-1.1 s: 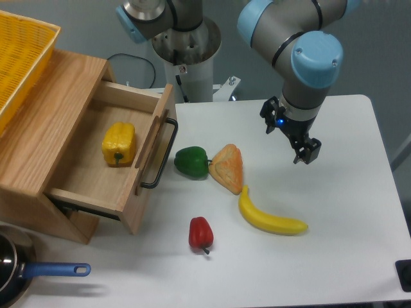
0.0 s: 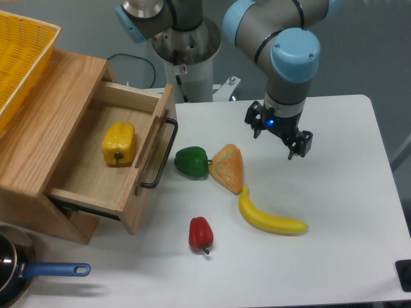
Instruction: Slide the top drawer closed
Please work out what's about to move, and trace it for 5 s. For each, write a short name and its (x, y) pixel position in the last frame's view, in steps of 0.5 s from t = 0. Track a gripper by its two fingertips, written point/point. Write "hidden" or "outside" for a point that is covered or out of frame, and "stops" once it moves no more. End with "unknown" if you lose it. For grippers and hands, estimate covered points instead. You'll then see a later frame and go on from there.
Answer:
wooden drawer with black handle: (113, 154) (113, 154) (113, 154) (113, 154) (113, 154) (112, 154) (107, 152) (96, 149) (81, 146) (67, 142) (57, 140)
yellow bell pepper: (119, 144) (119, 144) (119, 144) (119, 144) (119, 144) (118, 144) (114, 143) (103, 140) (89, 136) (76, 132) hidden
gripper: (291, 156)/(259, 137) (282, 157)/(252, 140) (247, 167)/(222, 157) (218, 159)/(210, 156) (199, 146)/(195, 144) (186, 144)/(182, 143) (175, 144)/(171, 143) (162, 143)/(158, 142) (146, 142)/(142, 140) (130, 142)/(126, 140) (119, 140)/(115, 138)

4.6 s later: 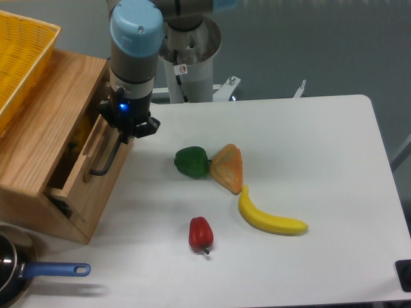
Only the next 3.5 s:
wooden drawer with black handle: (64, 141) (56, 139) (48, 137) (42, 136) stops
gripper: (129, 142)/(125, 140) (117, 140)/(113, 138) (109, 139)/(104, 137) (105, 138)/(101, 136) (122, 150)/(109, 144) (210, 154)/(171, 141) (276, 152)/(236, 141) (324, 152)/(291, 134)

